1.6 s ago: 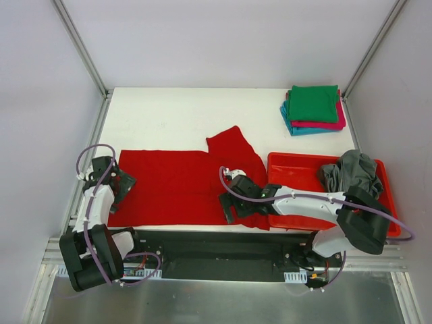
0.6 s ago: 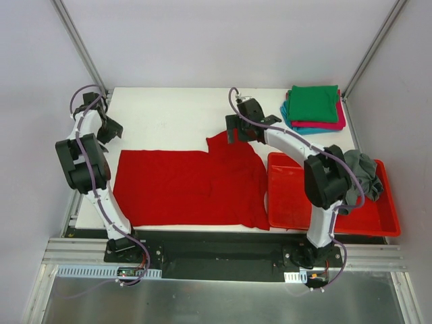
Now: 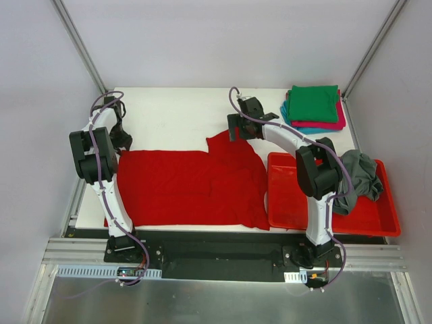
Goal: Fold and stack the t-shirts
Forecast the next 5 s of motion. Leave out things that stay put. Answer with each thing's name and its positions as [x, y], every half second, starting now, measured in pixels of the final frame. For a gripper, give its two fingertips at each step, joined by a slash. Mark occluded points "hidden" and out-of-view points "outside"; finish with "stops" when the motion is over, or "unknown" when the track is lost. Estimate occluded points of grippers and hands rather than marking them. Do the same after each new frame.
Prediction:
red t-shirt: [196, 185] [196, 185] [196, 185] [196, 185] [196, 185] [195, 186] [194, 191] [192, 195] [191, 198] stops
robot's left gripper: [120, 155]/[126, 151] [123, 155]/[123, 155] [123, 155]/[123, 155] [122, 155]/[123, 155] [122, 155]/[123, 155] [121, 153]/[121, 152] [123, 176]/[123, 176] [117, 182]/[117, 181] [115, 190]/[116, 190] [103, 196]/[114, 173] [131, 191]/[144, 171]
robot's right gripper: [233, 138]/[252, 135] [230, 128]/[250, 125] [225, 120]/[243, 118] [223, 127]/[238, 126] [229, 129]/[231, 129] [228, 135]/[228, 135] [227, 160]/[227, 160] [238, 168]/[238, 168] [244, 182]/[244, 182] [243, 193]/[255, 188] [223, 197]/[239, 188]

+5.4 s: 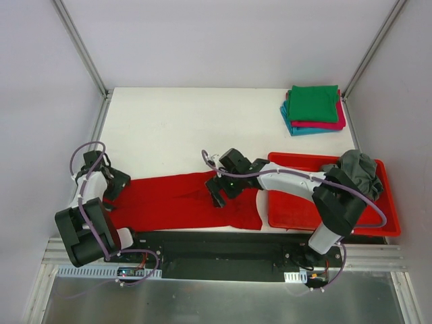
red t-shirt: [186, 202] [183, 211] [183, 211] [182, 198] [182, 179] [182, 177] [182, 177] [182, 178] [182, 178] [186, 172] [192, 167]
robot's left gripper: [115, 206]/[127, 186] [115, 205]/[128, 185] [115, 205]/[129, 185] [115, 203]/[129, 184] [120, 202]/[131, 181] [115, 206]/[126, 184] [120, 204]/[131, 183] [121, 203]/[133, 182] [125, 202]/[136, 181] [134, 196]/[146, 177] [169, 205]/[181, 188]
robot's right gripper: [215, 206]/[229, 193] [220, 233]/[233, 214] [217, 210]/[235, 200] [213, 173]/[230, 175] [212, 127]/[227, 132] [199, 143]/[216, 139] [194, 162]/[210, 157] [197, 169]/[213, 164] [196, 179]/[215, 174] [205, 164]/[224, 165] [208, 126]/[223, 131]

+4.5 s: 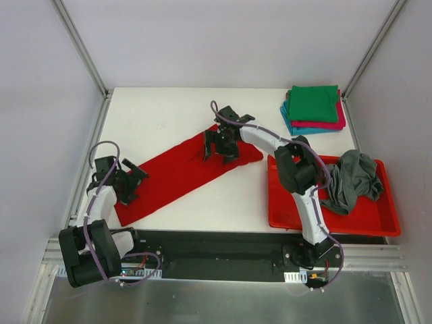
red t-shirt: [186, 172] [192, 167] [198, 161] [200, 160] [200, 160] [201, 160] [202, 161] [203, 161] [203, 161] [203, 162] [205, 171]
robot's left gripper: [137, 195]/[149, 176] [172, 206]/[184, 189] [204, 203]/[220, 189] [196, 201]/[212, 188] [169, 212]/[189, 202] [177, 212]/[186, 206] [178, 220]/[186, 214] [180, 223]/[181, 223] [180, 223]/[181, 223] [180, 224]/[181, 223] [181, 230]/[182, 229]
robot's right gripper: [205, 160]/[224, 162] [207, 124]/[222, 129] [199, 111]/[212, 117] [220, 111]/[236, 116] [225, 199]/[240, 187] [216, 219]/[230, 203] [217, 224]/[232, 209] [220, 227]/[234, 212] [222, 230]/[235, 216] [230, 225]/[231, 224] [229, 241]/[229, 241]

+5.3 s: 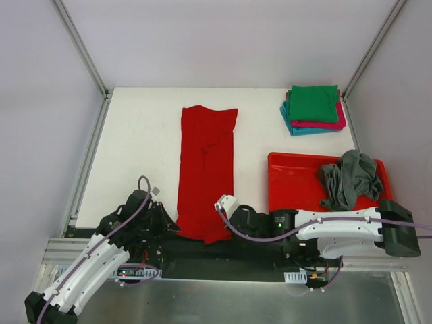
red t-shirt: [207, 173] [207, 160] [207, 153] [207, 151] [207, 148] stops
robot's left gripper: [179, 229]/[180, 228] [181, 193]/[181, 192] [182, 163]/[182, 162] [183, 152]/[184, 152] [180, 156]/[189, 151] [168, 157]/[187, 146] [155, 200]/[174, 188] [151, 200]/[171, 187] stops
robot's right gripper: [232, 234]/[232, 234] [230, 186]/[230, 186] [230, 159]/[230, 159] [229, 150]/[229, 150] [229, 149]/[231, 148] [217, 160]/[234, 151] [192, 169]/[207, 160] [194, 153]/[210, 145] [190, 171]/[204, 160] [189, 168]/[203, 158] [188, 138]/[204, 129]

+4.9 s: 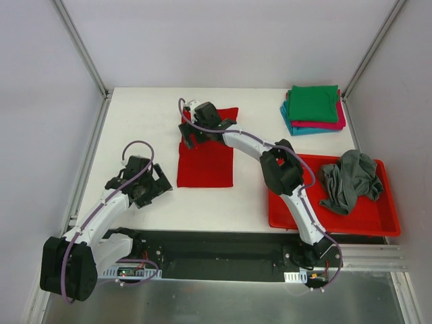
red t-shirt: [207, 147] [207, 147] [207, 147] [207, 147] [207, 147] [211, 159] [203, 188] [192, 206] [197, 204] [204, 202] [207, 200]
robot's left gripper: [151, 200]/[170, 187] [153, 200]/[172, 187] [169, 194]/[181, 185] [181, 183]/[182, 183] [182, 183]/[182, 182] [178, 181]/[179, 180] [152, 190]/[153, 189] [148, 187]/[148, 186] [173, 174]/[174, 173] [193, 165]/[194, 164] [201, 161]/[202, 161]
robot's right gripper: [187, 143]/[203, 133] [210, 160]/[226, 148] [223, 192]/[233, 176] [226, 193]/[233, 179] [225, 191]/[229, 180] [223, 195]/[223, 195] [185, 238]/[185, 238] [180, 238]/[180, 238] [208, 223]/[208, 223] [231, 210]/[231, 210] [239, 201]/[239, 201]

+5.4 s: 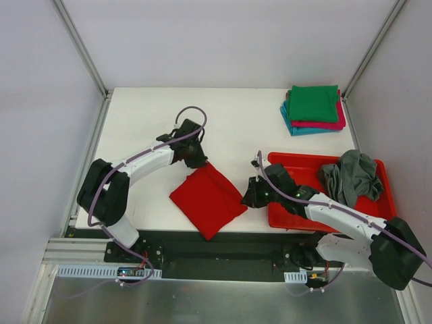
red t-shirt: [209, 200] [209, 200] [209, 199] [211, 195] [207, 200] [204, 199] [203, 199] [203, 199] [202, 198] [210, 187] [239, 140]
robot's left gripper: [204, 164]/[206, 163] [195, 163]/[216, 156] [187, 192]/[207, 186] [187, 204]/[205, 195] [187, 211]/[206, 203] [176, 184]/[196, 175] [173, 181]/[194, 173] [156, 196]/[177, 186] [151, 198]/[172, 187] [145, 199]/[167, 188] [140, 201]/[161, 188]
robot's right gripper: [241, 202]/[242, 202] [232, 201]/[249, 195] [216, 216]/[232, 209] [219, 196]/[236, 191] [218, 174]/[234, 167] [241, 170]/[261, 166] [230, 189]/[250, 182] [222, 196]/[240, 191] [217, 198]/[223, 197] [230, 176]/[230, 176] [254, 129]/[255, 129]

